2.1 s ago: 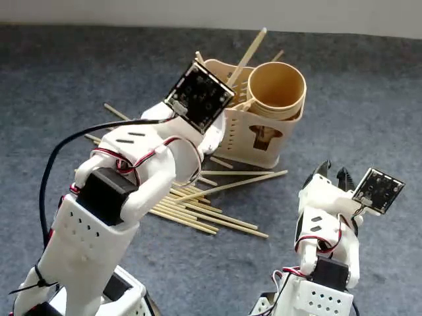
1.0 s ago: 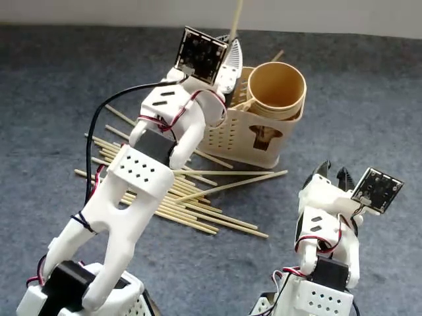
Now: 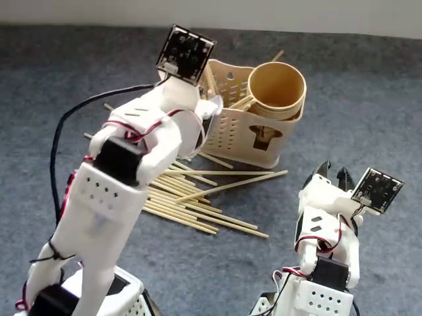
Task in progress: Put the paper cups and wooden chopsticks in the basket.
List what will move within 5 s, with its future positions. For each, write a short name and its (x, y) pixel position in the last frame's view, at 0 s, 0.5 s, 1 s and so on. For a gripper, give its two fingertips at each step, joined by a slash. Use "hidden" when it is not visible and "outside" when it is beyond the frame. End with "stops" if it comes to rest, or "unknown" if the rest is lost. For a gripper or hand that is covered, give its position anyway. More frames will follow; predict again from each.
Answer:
wooden chopstick: (162, 210) (162, 210) (162, 210) (162, 210) (162, 210) (162, 210) (160, 214) (160, 215) (171, 212) (187, 207) hidden
left gripper: (194, 94)/(216, 99) (133, 129)/(154, 134) (75, 167)/(97, 167) (43, 183)/(66, 176) (31, 188)/(54, 180) (20, 193)/(41, 184) stops
right gripper: (328, 161)/(344, 168) (311, 163)/(328, 167) (257, 172)/(277, 167) (199, 205)/(213, 191) (162, 215)/(172, 200) (149, 214)/(157, 199) (147, 216)/(154, 200) (148, 215)/(154, 203) (158, 211)/(161, 203) (169, 204)/(171, 199) (186, 158)/(190, 154)

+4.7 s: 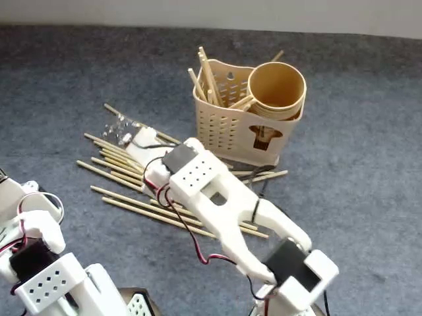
wooden chopstick: (196, 203) hidden hidden hidden (230, 62) (219, 88) (216, 91) stops
right gripper: (175, 197)/(177, 193) (194, 132)/(198, 129) (213, 66)/(218, 64) (232, 0)/(239, 0) (230, 21)/(243, 20) (225, 41)/(245, 36) (189, 102)/(207, 95) (156, 180)/(171, 168) (151, 220)/(161, 206) (152, 223)/(160, 208) (154, 221)/(160, 210)

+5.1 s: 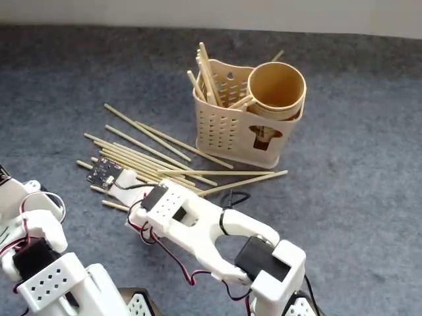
wooden chopstick: (159, 220) (170, 214) (181, 209) (185, 187) (206, 137) (223, 85) (224, 57) (223, 54) hidden hidden (229, 115)
right gripper: (154, 221)/(160, 210) (160, 212)/(164, 205) (166, 204)/(169, 199) (172, 181)/(176, 177) (197, 127)/(204, 123) (218, 69)/(227, 67) (220, 35)/(230, 34) (217, 36)/(228, 34) (219, 46)/(235, 42) (212, 61)/(232, 54) (149, 140)/(166, 129)

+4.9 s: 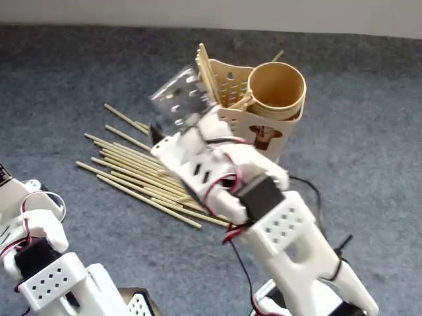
wooden chopstick: (149, 201) (149, 201) hidden hidden (152, 198) (151, 177) (150, 156) (180, 96) (222, 46) (228, 48) (229, 59)
wooden chopstick: (210, 218) hidden (210, 218) (211, 219) (213, 221) (215, 222) (218, 224) stops
right gripper: (152, 125)/(170, 115) (137, 199)/(149, 184) (140, 207)/(150, 193) (147, 206)/(153, 197) (152, 201)/(155, 196) (149, 178)/(153, 173) (146, 155)/(151, 151) (173, 83)/(181, 80) (217, 20)/(227, 19) (224, 22)/(234, 22) (224, 34)/(237, 32)

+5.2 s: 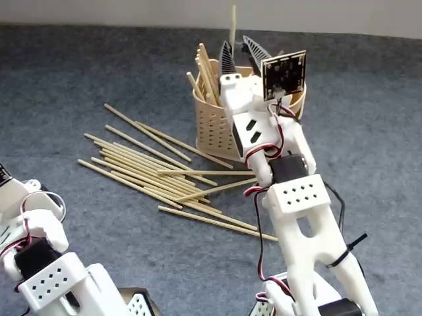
wooden chopstick: (231, 66) (212, 103) stops
wooden chopstick: (218, 224) (218, 224) (218, 224) hidden (218, 224) (218, 223) (218, 223) (220, 223) (216, 227) (208, 226) (212, 208)
right gripper: (226, 41)/(243, 36) (209, 67)/(229, 60) (176, 129)/(194, 120) (161, 215)/(172, 200) (171, 225)/(179, 210) (181, 225)/(188, 210) (188, 222)/(195, 208) (190, 220)/(195, 210) (194, 220)/(197, 215) (187, 215)/(190, 211) (185, 185)/(191, 180)

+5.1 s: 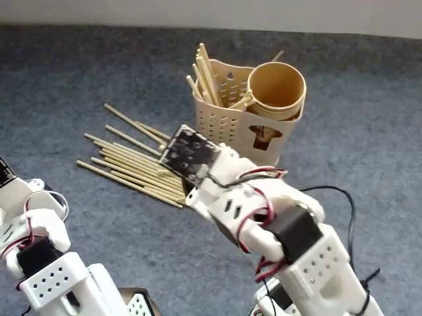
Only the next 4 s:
wooden chopstick: (212, 205) (228, 130) (226, 82) (236, 67) (243, 63) hidden (229, 113) stops
right gripper: (185, 180)/(191, 176) (202, 89)/(212, 85) (207, 37)/(218, 34) (226, 27)/(236, 25) (228, 44)/(240, 41) (199, 89)/(215, 82) (181, 167)/(195, 154) (184, 211)/(192, 196) (189, 211)/(196, 197)

